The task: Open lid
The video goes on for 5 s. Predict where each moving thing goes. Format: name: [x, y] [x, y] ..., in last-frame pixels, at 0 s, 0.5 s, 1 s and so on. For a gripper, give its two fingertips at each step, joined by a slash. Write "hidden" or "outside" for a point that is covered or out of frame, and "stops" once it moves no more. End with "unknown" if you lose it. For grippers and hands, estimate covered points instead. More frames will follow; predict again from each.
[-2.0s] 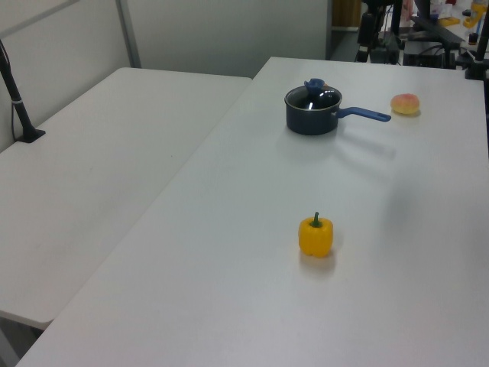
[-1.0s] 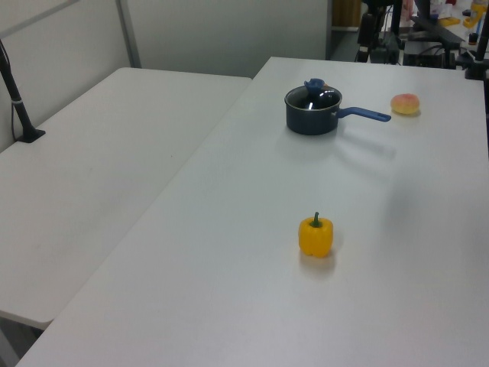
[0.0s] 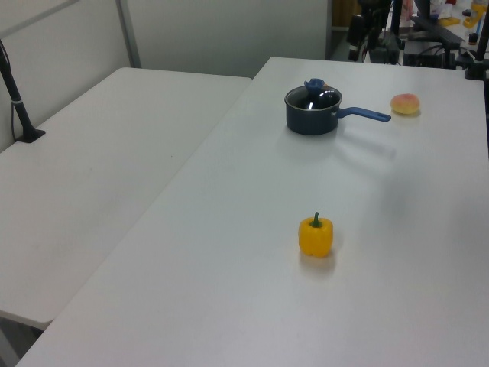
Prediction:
gripper: [370, 49]/[353, 60] [355, 36]/[334, 43] [340, 39]/[318, 45] [328, 57]/[307, 65] [321, 72]/[301, 81] [321, 72]/[301, 81] [324, 72]/[304, 83] [324, 73]/[304, 84] [325, 76]/[304, 85] [326, 80]/[304, 89] [327, 85]/[305, 94]

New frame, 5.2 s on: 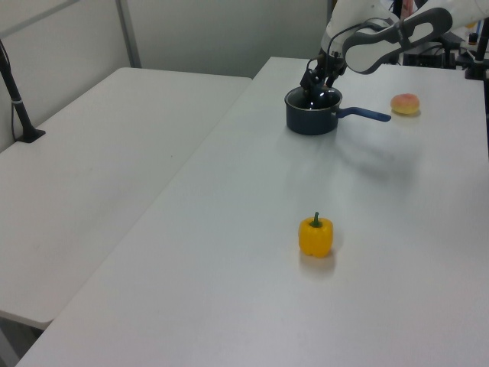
glass pot lid with blue knob: [313, 96] [314, 95] [316, 93] [321, 81] [334, 77] [358, 89] [392, 110] [411, 136] [404, 159] [393, 173] [385, 182]
gripper: [327, 86]/[306, 95] [321, 89]/[308, 94] [321, 89]/[309, 94] [323, 76]/[311, 81] [339, 69]/[326, 74] [361, 82]/[350, 90] [395, 102]/[391, 111] [416, 130]/[417, 138] [404, 154]/[405, 163] [393, 170]/[393, 179] [391, 174]/[389, 185]

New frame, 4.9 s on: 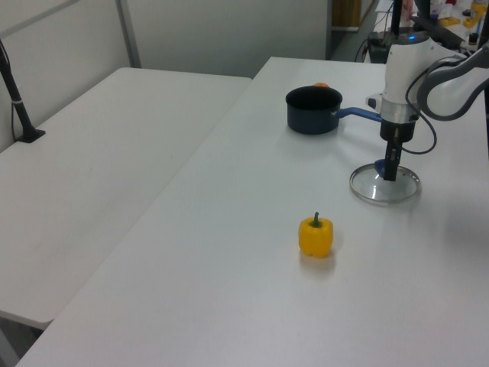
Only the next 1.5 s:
gripper: [388, 176]/[387, 185] [393, 134]/[388, 151] [411, 50]/[396, 62] [373, 45]/[366, 56]

